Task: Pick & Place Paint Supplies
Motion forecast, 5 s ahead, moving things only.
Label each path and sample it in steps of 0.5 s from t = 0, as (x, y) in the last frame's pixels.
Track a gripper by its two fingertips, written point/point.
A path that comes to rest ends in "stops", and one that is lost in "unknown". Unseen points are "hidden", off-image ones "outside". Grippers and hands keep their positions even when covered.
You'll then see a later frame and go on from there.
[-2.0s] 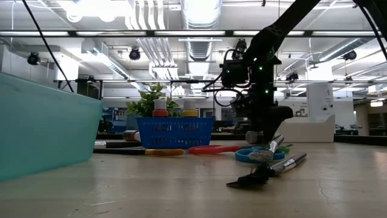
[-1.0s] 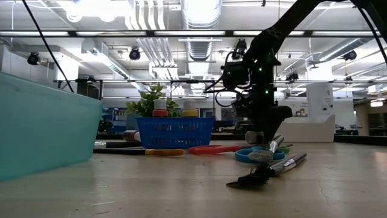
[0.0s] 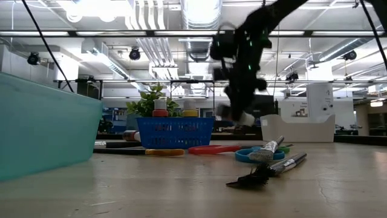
black paint bottle with white cap: (236, 116) (207, 4) hidden hidden hidden hidden hidden hidden hidden hidden hidden
robot's right gripper: (232, 118)/(230, 118) outside outside outside outside outside outside outside outside outside outside

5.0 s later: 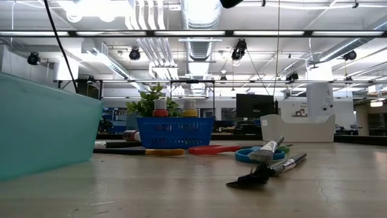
black paint bottle with white cap: hidden hidden hidden hidden hidden (277, 2) (261, 3) (235, 4) (210, 4) (196, 2) (183, 4)
robot's right gripper: outside outside outside outside outside outside (211, 8)/(207, 17) outside outside outside outside

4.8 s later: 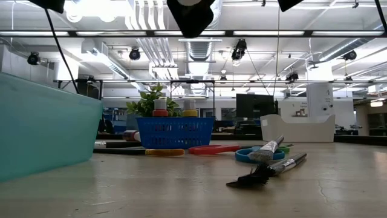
black paint bottle with white cap: (189, 1) (174, 7) (169, 6) (167, 5) (166, 5) hidden hidden hidden hidden hidden hidden

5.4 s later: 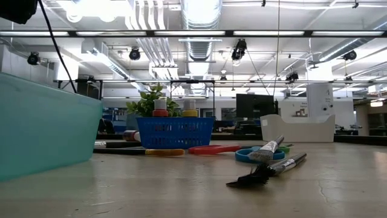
black paint bottle with white cap: hidden hidden hidden (166, 4) (177, 42) (192, 75) (205, 89) (203, 103) (204, 111) (206, 115) (207, 117)
robot's right gripper: outside outside outside outside (194, 28)/(195, 32) (201, 47)/(202, 52) (211, 66)/(211, 69) (208, 86)/(207, 88) (207, 92)/(206, 94) (208, 94)/(207, 96) (210, 99)/(209, 101)

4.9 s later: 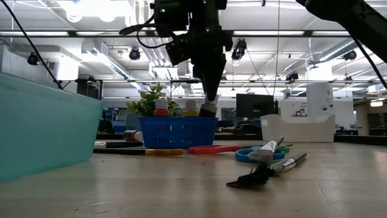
red paint bottle with white cap: (134, 136) (134, 136) (134, 136) (134, 136) (134, 136) (134, 136) (134, 136) (134, 136) (130, 136) (127, 136) (126, 136)
robot's left gripper: outside outside outside outside (105, 1)/(108, 3) (116, 62)/(131, 59) (104, 107)/(116, 98) (128, 128)/(138, 122) (116, 138)/(128, 136) (101, 134)/(112, 133) (113, 118)/(116, 117)
robot's right gripper: (211, 99)/(210, 101) (210, 99)/(209, 101) (207, 96)/(206, 99) (199, 81)/(199, 84) (208, 35)/(205, 43) outside/(222, 6) outside outside outside stops

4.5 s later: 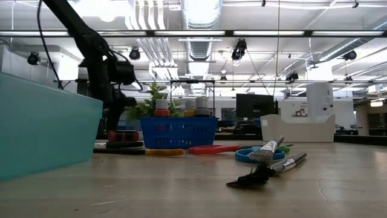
red paint bottle with white cap: (127, 136) (126, 136) (125, 136) (126, 136) (124, 136) (125, 128) (134, 99) (137, 39) (126, 4) (135, 5) (131, 2)
robot's left gripper: (101, 134)/(112, 133) (113, 118)/(116, 117) (116, 118)/(120, 122) (110, 139)/(113, 144) (106, 140)/(106, 142) (106, 136)/(106, 137) (118, 108)/(116, 106) (126, 59)/(118, 53) (125, 21)/(112, 12) (131, 23)/(118, 13) (131, 17)/(116, 6)

